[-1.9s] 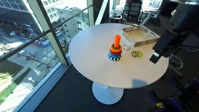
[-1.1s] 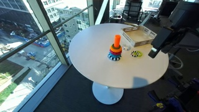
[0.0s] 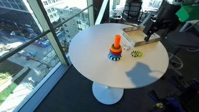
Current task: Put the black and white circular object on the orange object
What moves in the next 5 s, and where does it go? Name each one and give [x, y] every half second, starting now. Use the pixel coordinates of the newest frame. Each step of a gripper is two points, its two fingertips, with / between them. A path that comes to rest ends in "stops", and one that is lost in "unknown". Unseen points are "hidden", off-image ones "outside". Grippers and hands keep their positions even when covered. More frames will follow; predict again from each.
gripper: [162, 38]/[147, 41] [155, 39]/[141, 41] [151, 38]/[139, 41] [152, 39]/[139, 42] [153, 43]/[139, 45] [150, 48]/[138, 49] [149, 50]/[138, 52] [147, 51]/[136, 52] [146, 51]/[136, 53] [145, 52]/[136, 54] [143, 52]/[137, 53]

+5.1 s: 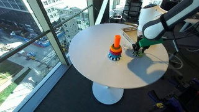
black and white striped ring: [136, 54] [136, 54] [136, 53] [136, 46] [135, 38] [132, 31] [126, 26] [124, 27] [123, 28] [121, 30] [118, 32]
gripper: [143, 53]/[137, 53] [140, 53]/[139, 54] [140, 52]/[139, 53] [141, 46]/[139, 47] [140, 38]/[139, 38] [138, 31]/[136, 31] [132, 28]/[130, 28] [129, 28]/[127, 28] [129, 29]/[127, 29] [126, 31]/[124, 30] [123, 35]/[121, 34]

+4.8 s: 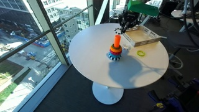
black and white striped ring: [118, 31] [117, 33] [116, 35] [117, 36] [117, 37] [117, 37] [118, 37] [118, 37] stops
gripper: [124, 33]/[122, 32] [122, 36]/[120, 36] [122, 36]/[120, 36] [125, 37]/[117, 36] [128, 36]/[116, 34] [132, 33]/[120, 32] [133, 34]/[120, 33] [135, 36]/[122, 35] [136, 37]/[122, 36] [135, 35]/[122, 34] [136, 34]/[123, 34]

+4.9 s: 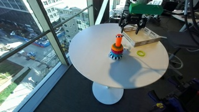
black and white striped ring: [119, 36] [119, 36] [119, 36] [119, 36] [119, 36] [119, 36] [118, 44] stops
gripper: [136, 34]/[122, 33] [137, 36]/[124, 35] [138, 38]/[125, 37] [138, 37]/[124, 37] [137, 36]/[123, 35] [136, 36]/[123, 35] [135, 38]/[122, 37] [135, 37]/[122, 37] [137, 36]/[124, 36] [143, 33]/[129, 34] [154, 28]/[140, 32]

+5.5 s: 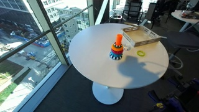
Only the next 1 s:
gripper: [164, 23]/[151, 28] [177, 18]/[164, 23] [179, 19]/[165, 24]

